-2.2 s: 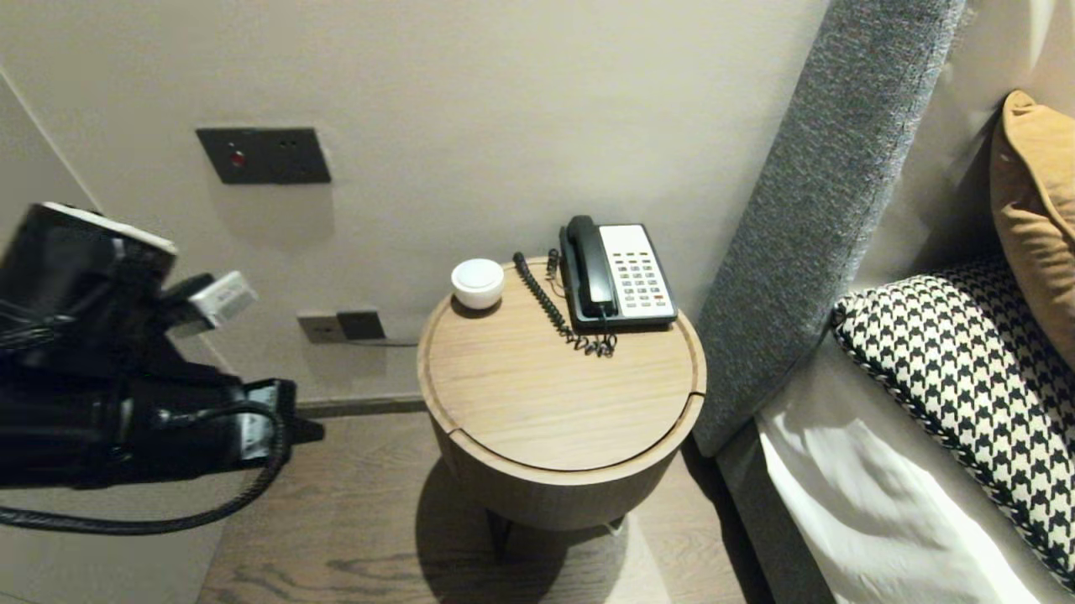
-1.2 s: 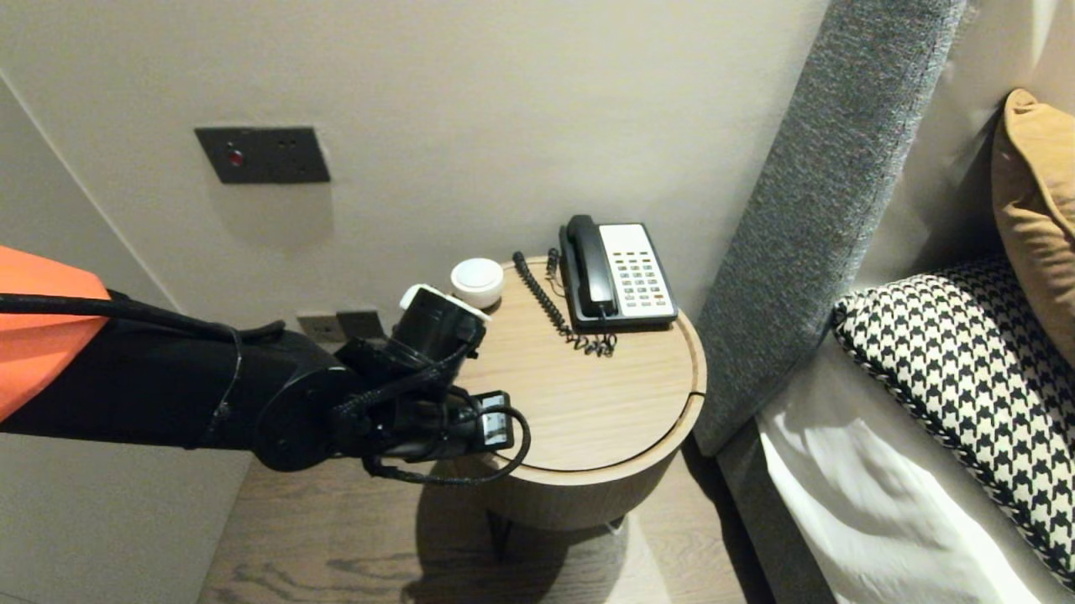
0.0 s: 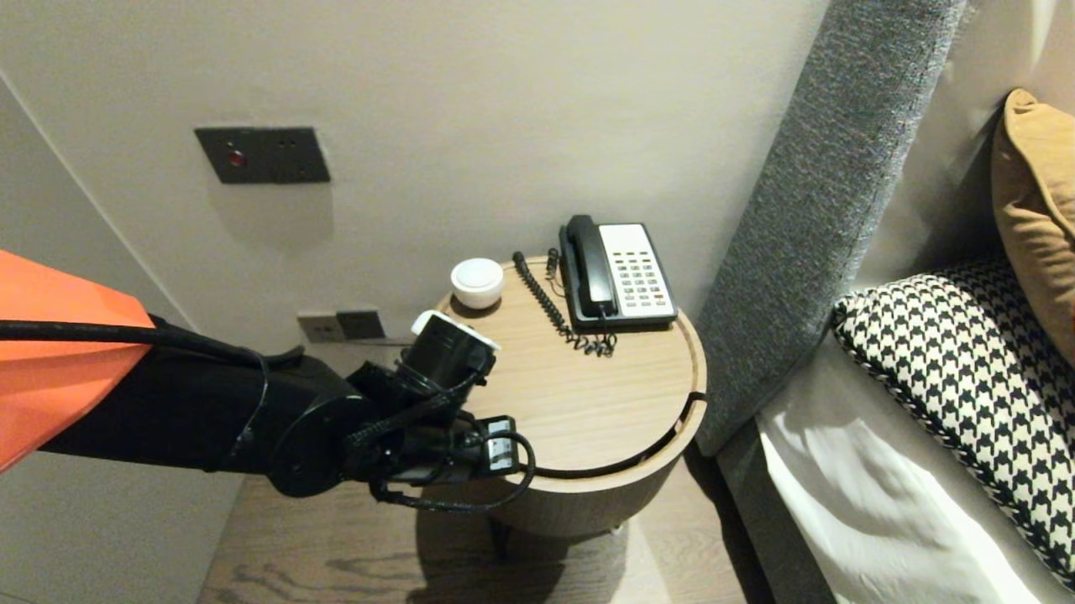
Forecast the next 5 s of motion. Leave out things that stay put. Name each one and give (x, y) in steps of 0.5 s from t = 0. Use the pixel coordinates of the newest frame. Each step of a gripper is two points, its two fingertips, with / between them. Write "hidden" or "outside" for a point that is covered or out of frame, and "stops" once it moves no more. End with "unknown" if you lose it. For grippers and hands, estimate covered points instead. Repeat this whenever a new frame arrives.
curved wooden drawer: (563, 440) (570, 462) (582, 498) (592, 527) (598, 547) stops
black remote control: hidden (564, 466) (570, 501) (575, 534) (580, 555) stops
long grey remote control: hidden (613, 461) (625, 497) (635, 530) (642, 549) stops
robot's left gripper: (498, 460)/(500, 460) (491, 486)/(493, 486) (490, 530)/(491, 529) (488, 574)/(490, 574) outside outside (472, 566)/(474, 566) (513, 549)/(516, 549) (556, 575)/(558, 575) (564, 593)/(566, 592) (582, 560)/(585, 559)

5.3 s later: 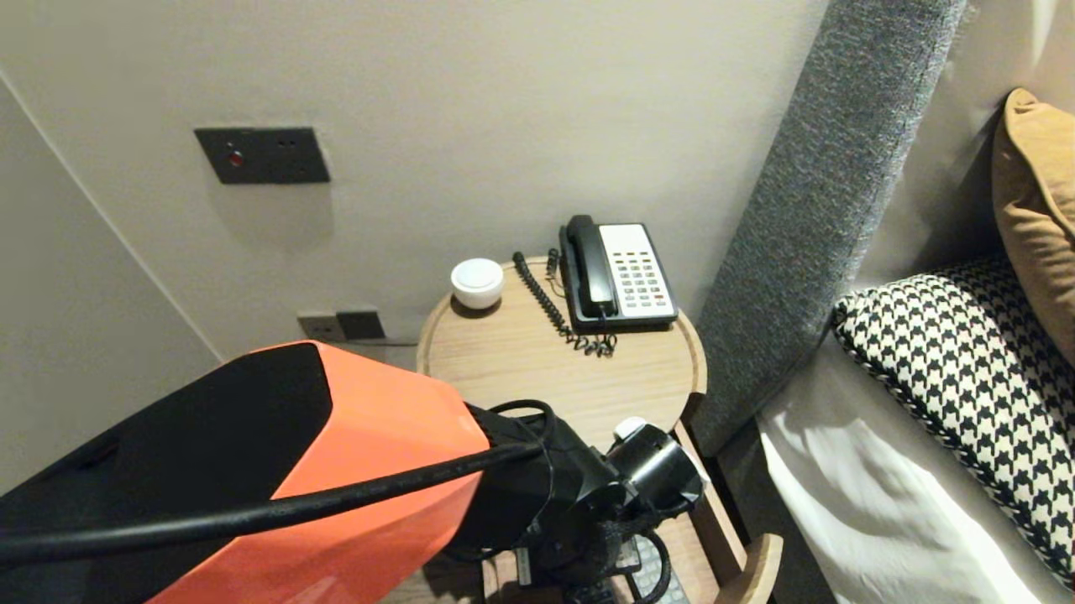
robot's left gripper: (558, 555)/(592, 550) (545, 543)/(612, 532) (526, 541)/(603, 528) (521, 534)/(600, 518) stops

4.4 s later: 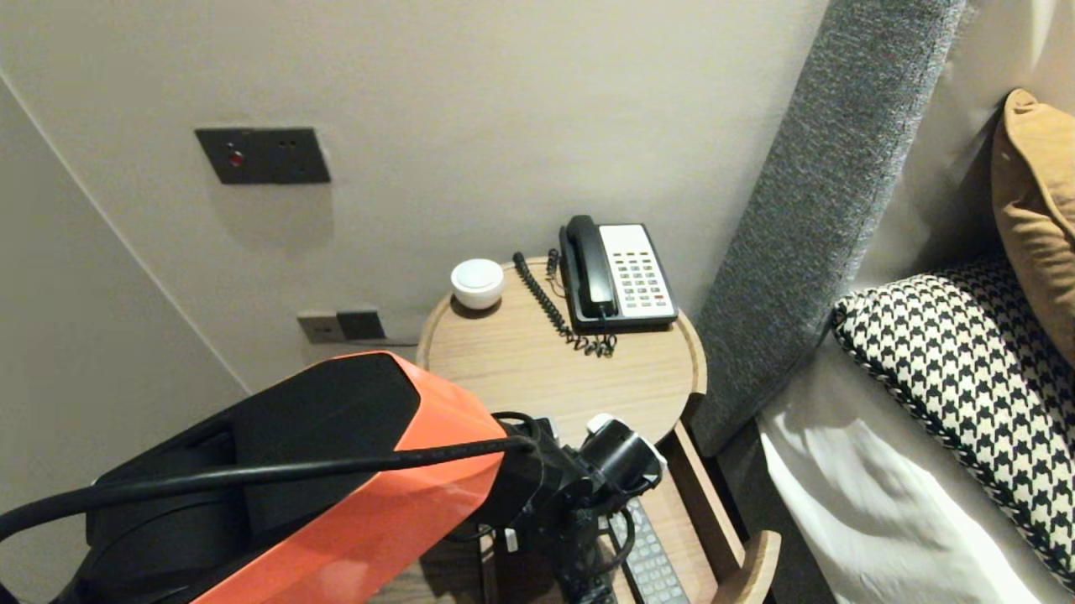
robot's left gripper: (514, 524)/(592, 507) (515, 528)/(593, 511) (535, 526)/(585, 516) (545, 527)/(583, 520) (546, 531)/(585, 524) (544, 535)/(584, 528) (544, 535)/(584, 528) (543, 528)/(582, 522) (542, 521)/(580, 515) (540, 510)/(579, 504) (546, 511)/(586, 506)

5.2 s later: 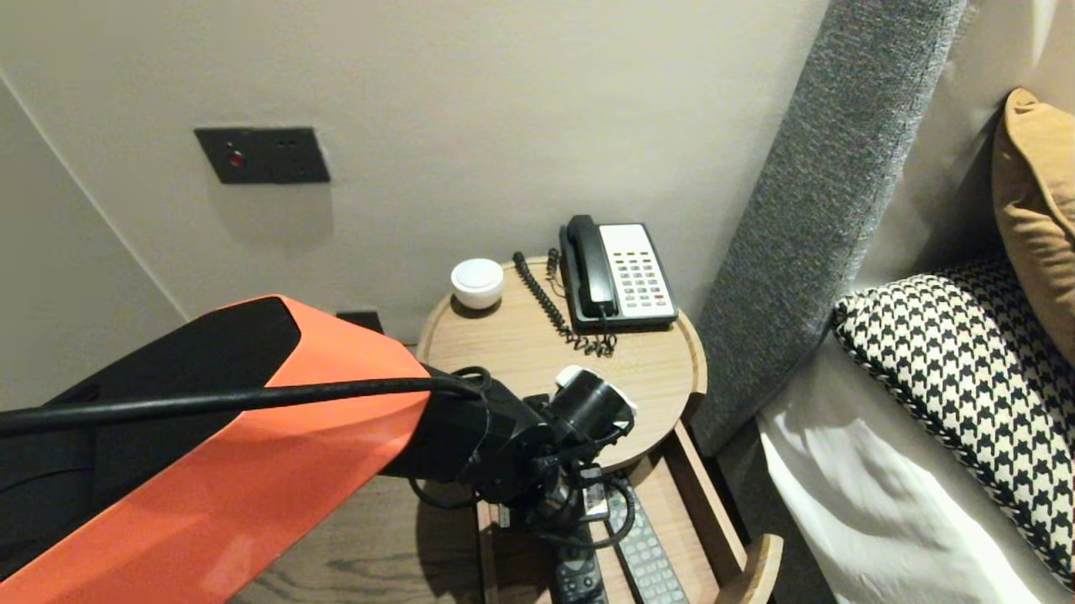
black remote control: (571, 540) (570, 542) (567, 547) (566, 549) (563, 551) (558, 567) (552, 582) (542, 592) (532, 602) (521, 595) (512, 550)
robot's left gripper: (546, 513)/(586, 507) (544, 514)/(583, 509) (540, 510)/(579, 504) (536, 505)/(577, 499) (540, 510)/(582, 504) (535, 522)/(577, 516) (530, 538)/(575, 533) (523, 554)/(570, 551) (507, 571)/(557, 568) (494, 565)/(546, 561) (488, 511)/(535, 501)

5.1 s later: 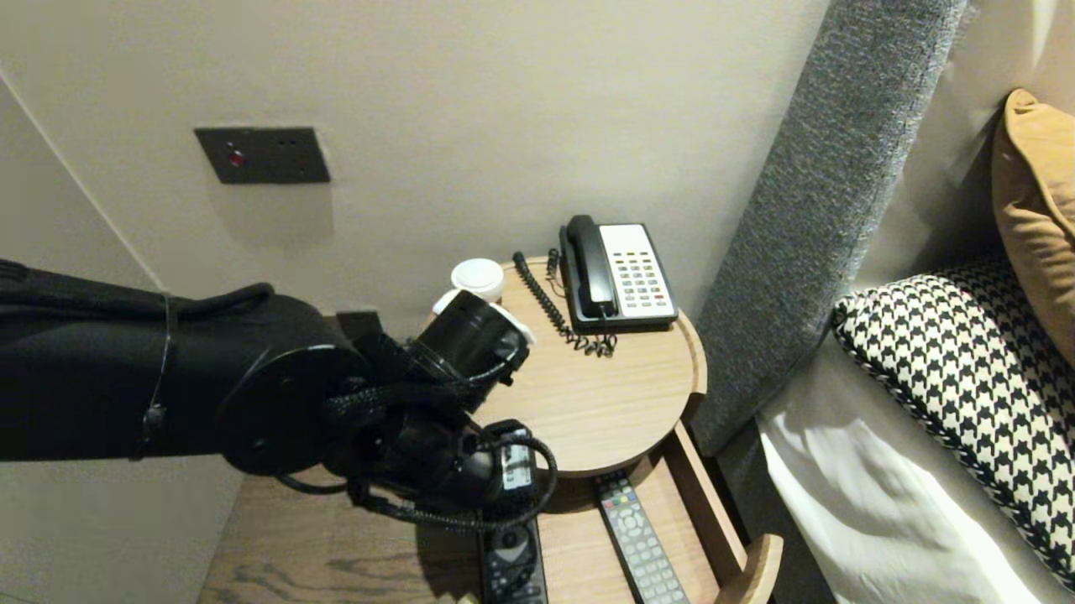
black remote control: (511, 544) (502, 468) (501, 440) (497, 423) (493, 407) (490, 393) stops
robot's left gripper: (487, 498)/(533, 488) (478, 435)/(518, 421) (478, 413)/(516, 403) (475, 398)/(511, 387) (465, 379)/(500, 367) (467, 374)/(500, 362) (467, 376)/(500, 363) (466, 377)/(499, 365) (457, 378)/(503, 362) (444, 375)/(506, 352) (431, 379)/(474, 365)

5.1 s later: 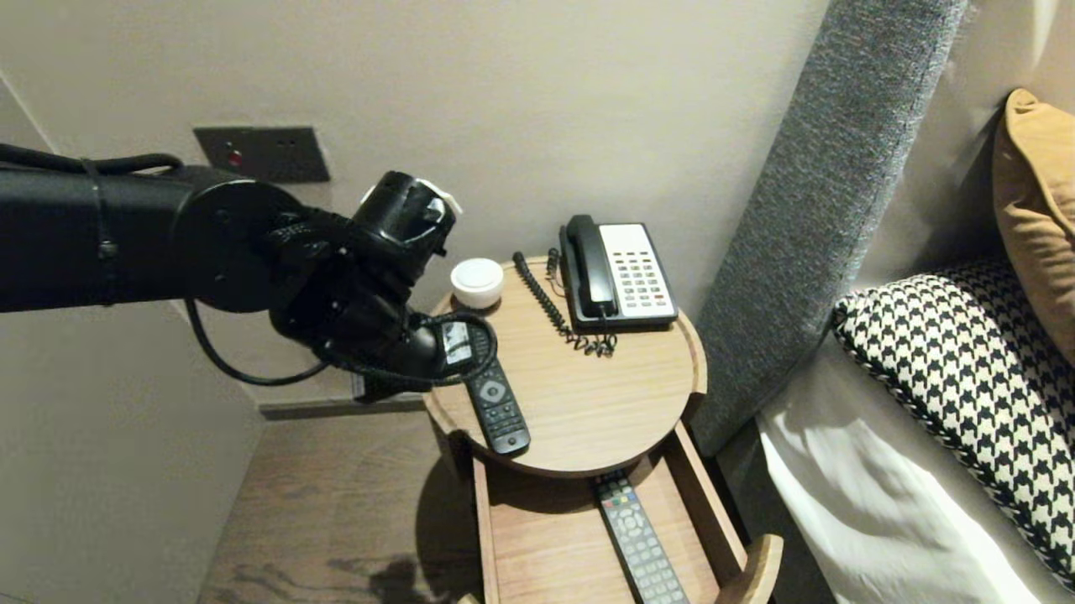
robot's left gripper: (431, 386)/(470, 373) (443, 471)/(445, 470) (449, 578)/(452, 578) (540, 535)/(542, 535) (587, 517)/(591, 517) (584, 526)/(645, 516) (590, 527)/(669, 512) (594, 530)/(678, 514) (596, 533)/(679, 517) (591, 528)/(671, 512) (585, 521)/(662, 505)

